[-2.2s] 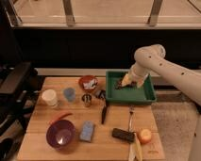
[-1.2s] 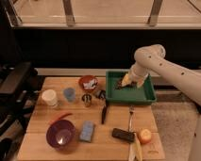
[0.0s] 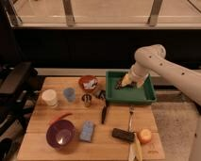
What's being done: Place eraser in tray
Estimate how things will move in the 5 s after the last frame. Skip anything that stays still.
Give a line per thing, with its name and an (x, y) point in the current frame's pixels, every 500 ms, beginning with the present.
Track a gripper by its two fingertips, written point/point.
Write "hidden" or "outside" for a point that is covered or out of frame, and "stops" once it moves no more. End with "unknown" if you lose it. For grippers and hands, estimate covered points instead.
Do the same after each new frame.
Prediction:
black and grey eraser: (123, 135) (123, 135) (123, 135) (123, 135) (123, 135) (123, 135) (122, 136) (121, 138) stops
robot's right gripper: (124, 85)/(140, 86) (122, 97)/(137, 94) (126, 115)/(137, 108) (126, 118)/(136, 110) (126, 127)/(136, 117) (126, 134)/(135, 124) (122, 139)/(131, 129) (125, 136)/(127, 133) (128, 132)/(129, 131) (122, 136)/(130, 128) (118, 141)/(128, 129)

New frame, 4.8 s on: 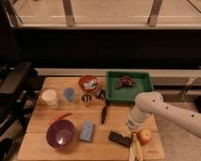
black and grey eraser: (120, 139) (120, 139) (120, 139) (116, 144) (117, 143) (110, 149) stops
robot's right gripper: (119, 139)/(129, 128) (118, 143)/(128, 132) (117, 145)/(127, 134) (119, 143)/(124, 137) (121, 140)/(122, 140) (123, 136)/(124, 135) (120, 132)/(126, 125) (118, 134)/(126, 125) (116, 138)/(123, 127) (109, 153)/(116, 140) (108, 156)/(115, 143)

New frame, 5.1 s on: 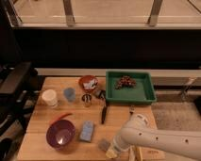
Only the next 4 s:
black and grey eraser: (109, 149) (111, 145) (112, 141) (124, 123) (135, 109) (138, 101) (138, 90) (137, 83) (136, 83)
robot's right gripper: (108, 156)/(115, 143) (107, 157)/(114, 144) (113, 145)/(114, 143) (124, 125)/(125, 125) (140, 107)/(141, 106) (142, 105)/(143, 105) (142, 92)/(143, 91) (135, 86)/(142, 80) (133, 88)/(144, 79)

